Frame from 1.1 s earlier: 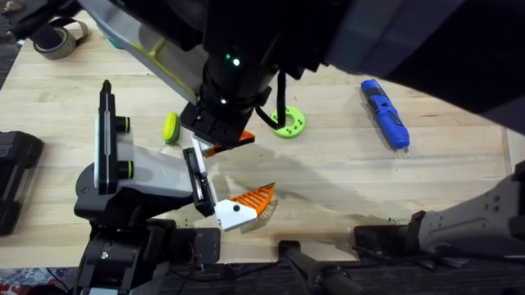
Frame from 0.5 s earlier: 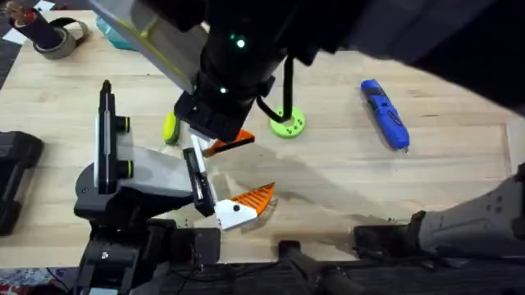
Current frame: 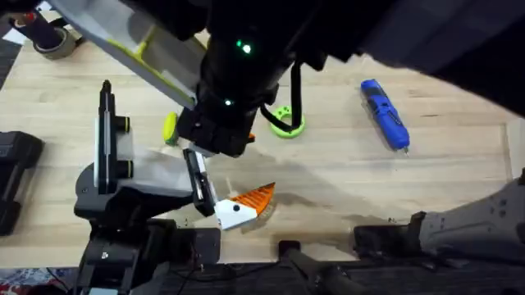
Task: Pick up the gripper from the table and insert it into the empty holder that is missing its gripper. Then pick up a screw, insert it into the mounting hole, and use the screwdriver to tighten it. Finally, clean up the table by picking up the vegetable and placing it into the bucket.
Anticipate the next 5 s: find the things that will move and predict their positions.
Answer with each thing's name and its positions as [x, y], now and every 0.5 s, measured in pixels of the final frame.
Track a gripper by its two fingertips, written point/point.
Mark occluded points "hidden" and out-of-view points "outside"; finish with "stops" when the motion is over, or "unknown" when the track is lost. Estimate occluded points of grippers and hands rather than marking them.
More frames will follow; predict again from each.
right gripper: [212, 115]/[215, 107] [212, 114]/[216, 105] [213, 112]/[216, 104] [213, 111]/[217, 103] [213, 109]/[217, 101] [213, 109]/[217, 101] [212, 112]/[215, 104] [212, 113]/[215, 105] [210, 114]/[213, 106] [210, 114]/[213, 106] [205, 135]/[222, 82]

